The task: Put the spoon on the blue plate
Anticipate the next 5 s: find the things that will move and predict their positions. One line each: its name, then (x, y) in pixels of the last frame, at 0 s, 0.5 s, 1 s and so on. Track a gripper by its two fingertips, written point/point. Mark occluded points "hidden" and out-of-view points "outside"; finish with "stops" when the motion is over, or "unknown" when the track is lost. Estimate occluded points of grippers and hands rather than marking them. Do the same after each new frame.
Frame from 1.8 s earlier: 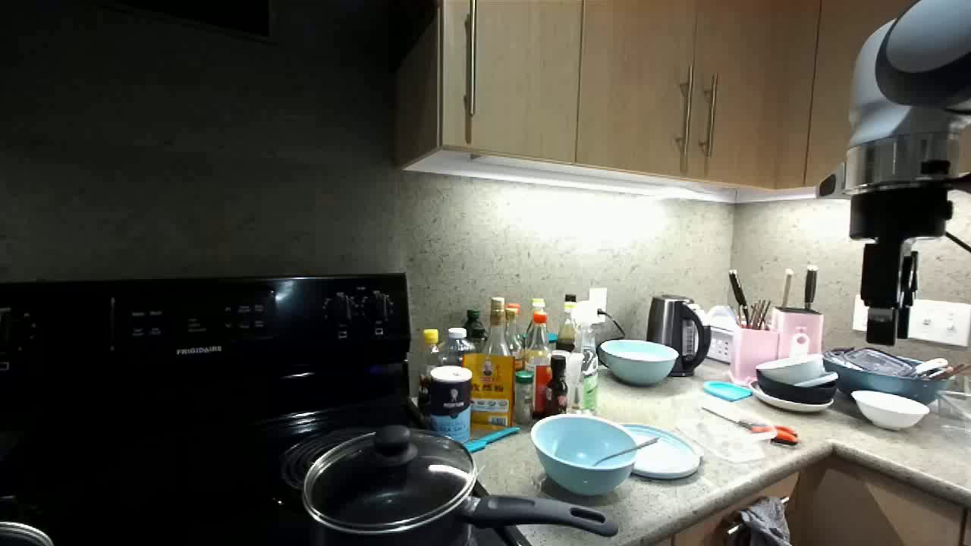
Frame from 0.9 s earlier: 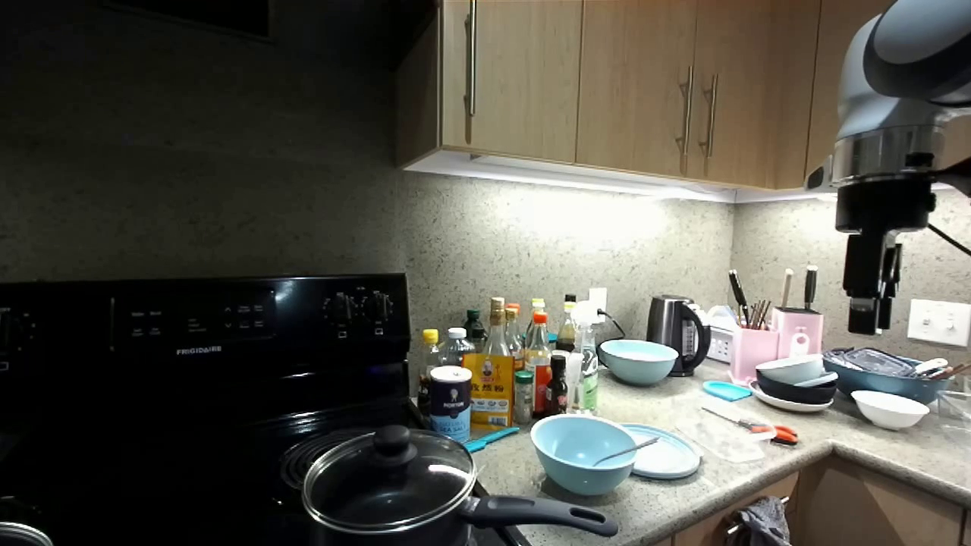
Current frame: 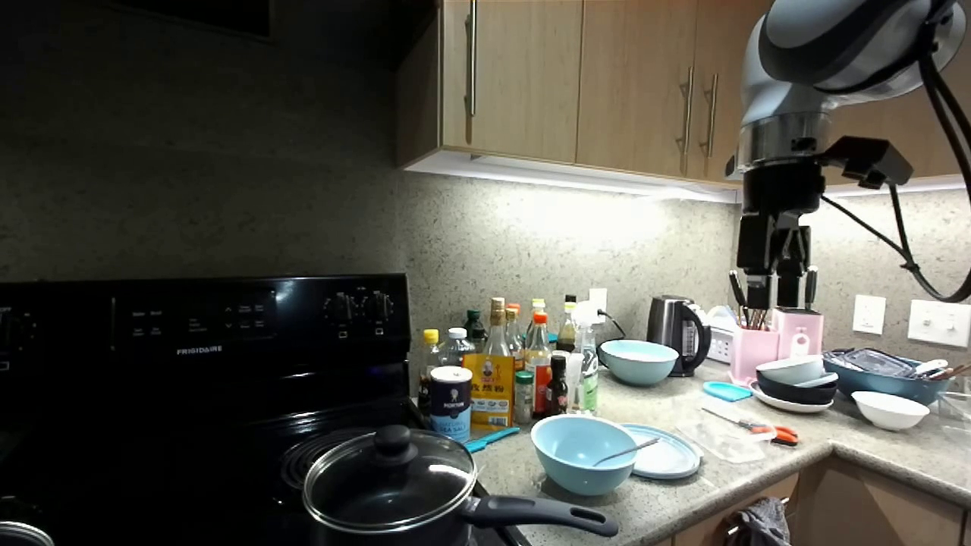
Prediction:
gripper: (789, 306)/(760, 309) (750, 325)/(702, 317) (713, 327)/(661, 314) (666, 354)/(612, 346) (665, 366)/(612, 362) (675, 375)/(621, 376) (688, 380)/(644, 396) (683, 382)/(641, 399) (671, 394)/(633, 411) (669, 403)/(628, 421) (673, 417)/(644, 443)

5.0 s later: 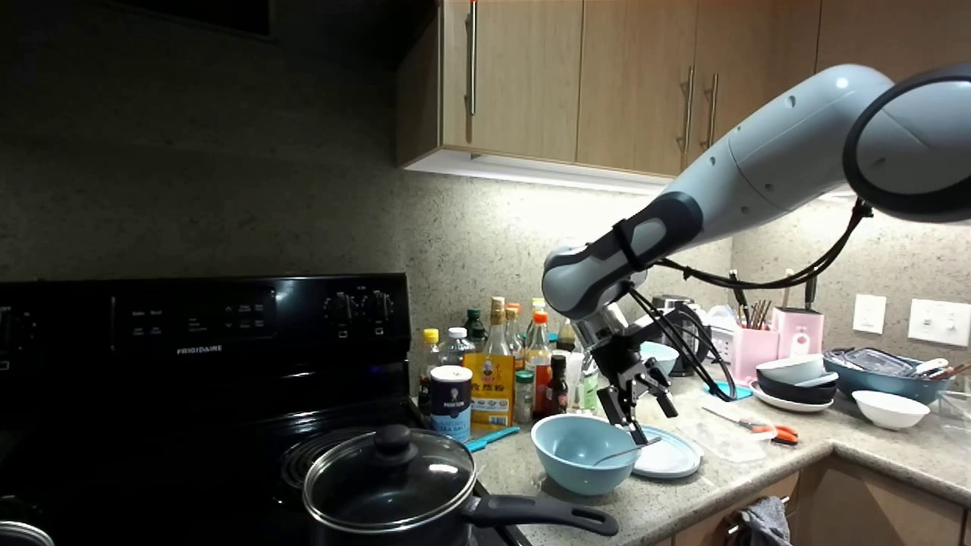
metal spoon: (613, 457) (610, 455) (608, 453) (607, 452) (605, 452) (600, 452) (596, 452) stops
gripper: (673, 417)/(644, 443) (673, 427)/(662, 456) (671, 431)/(663, 454) (667, 442)/(665, 449) (668, 441)/(664, 451) (655, 427)/(647, 452) (648, 420)/(640, 448) (649, 428)/(646, 441) (645, 422)/(641, 438) (644, 405)/(639, 437) (638, 401)/(641, 433)

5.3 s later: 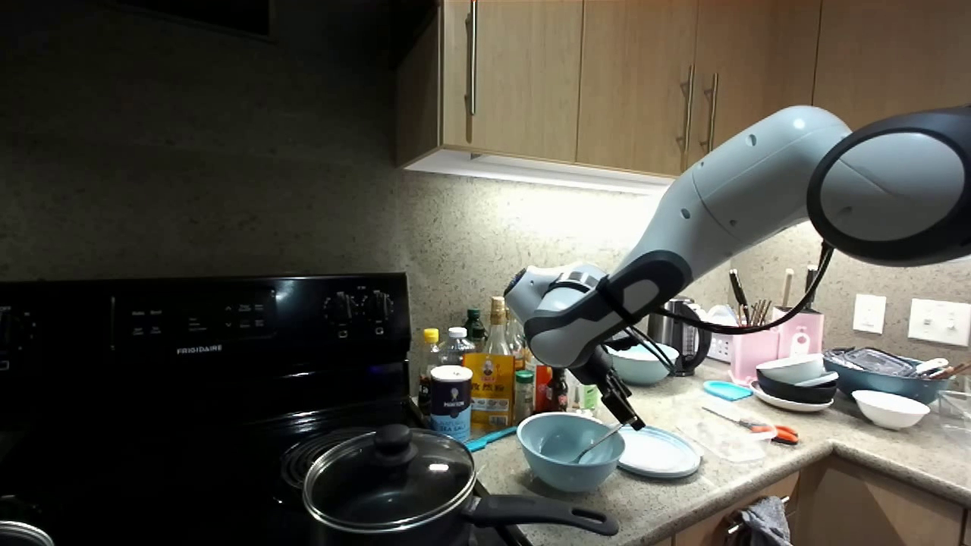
metal spoon: (593, 447) (592, 447) (586, 446) (579, 441) (575, 438) (579, 426) (583, 431) (586, 438) stops
gripper: (628, 397)/(640, 426) (619, 418)/(640, 438) (632, 435)/(642, 444) (629, 432)/(630, 433) (631, 427)/(632, 429) (641, 420)/(642, 422) (662, 420)/(662, 422) (676, 420)/(676, 425) (670, 414)/(667, 427) (672, 407)/(653, 423) (653, 422)/(626, 430)

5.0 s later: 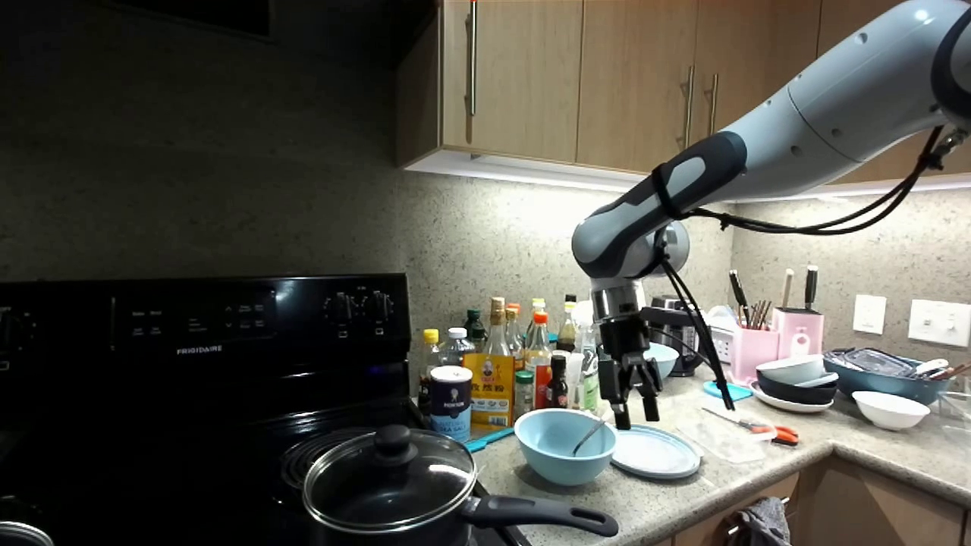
gripper: (653, 422)/(626, 430) (613, 424)/(573, 426) (599, 425)/(550, 416) (596, 425)/(545, 413) (612, 425)/(562, 409) (608, 421)/(562, 402) (621, 420)/(582, 400) (618, 428)/(589, 411) (606, 423)/(596, 418) stops

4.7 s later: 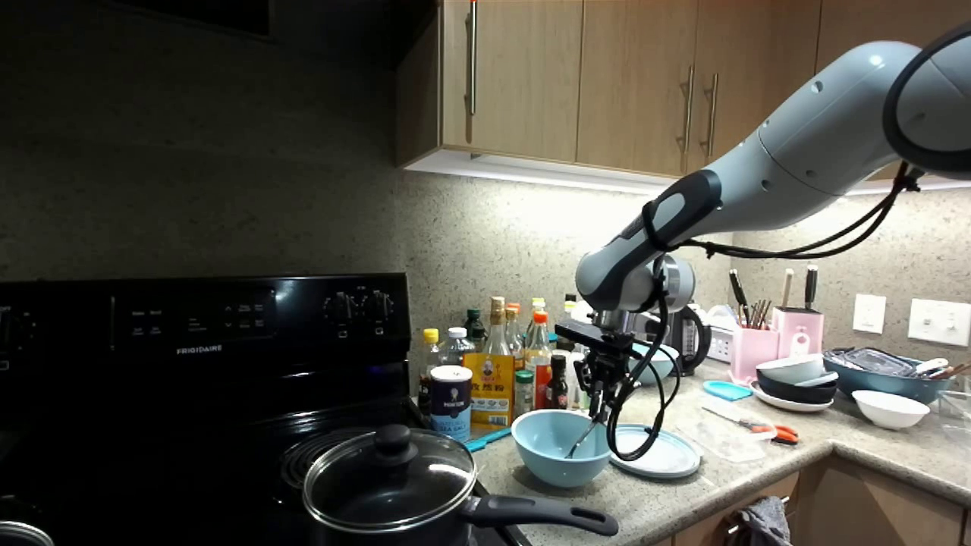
metal spoon: (581, 438) (581, 438) (581, 438) (581, 438) (577, 437) (581, 434) (588, 430) (601, 425) (612, 412) (625, 405) (634, 419)
gripper: (601, 422)/(593, 418) (609, 424)/(587, 413) (624, 423)/(588, 404) (612, 418)/(595, 409) (603, 414)/(597, 411) (610, 409)/(604, 405) (631, 396)/(626, 392) (651, 396)/(645, 391) (659, 388)/(654, 383) (679, 384)/(675, 380) (685, 403)/(681, 398)

